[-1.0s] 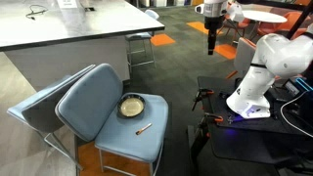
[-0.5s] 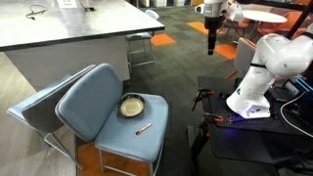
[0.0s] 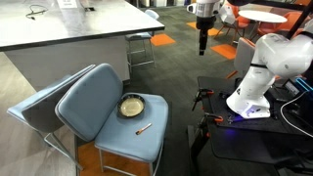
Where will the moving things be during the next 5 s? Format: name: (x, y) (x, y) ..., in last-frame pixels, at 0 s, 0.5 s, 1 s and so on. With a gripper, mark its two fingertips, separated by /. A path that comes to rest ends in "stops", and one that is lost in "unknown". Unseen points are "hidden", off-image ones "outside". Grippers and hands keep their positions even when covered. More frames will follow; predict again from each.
gripper: (201, 45)/(201, 55) (173, 53)/(170, 61) (148, 70)/(144, 77) (142, 78)/(138, 85) (141, 85)/(137, 91) (141, 91)/(137, 96) (141, 94)/(136, 98) (140, 96)/(135, 100) (139, 98)/(137, 100) stops

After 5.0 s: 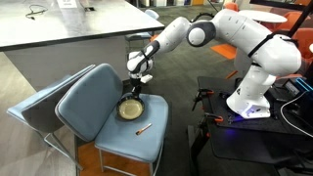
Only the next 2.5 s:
black-rimmed beige bowl: (131, 108) (136, 110) (141, 111) (147, 112) stops
gripper: (137, 99)/(137, 100) (141, 100)/(141, 101) (149, 102)/(149, 103) (152, 102)/(151, 103) (153, 95)/(150, 99) (157, 94)/(153, 101)

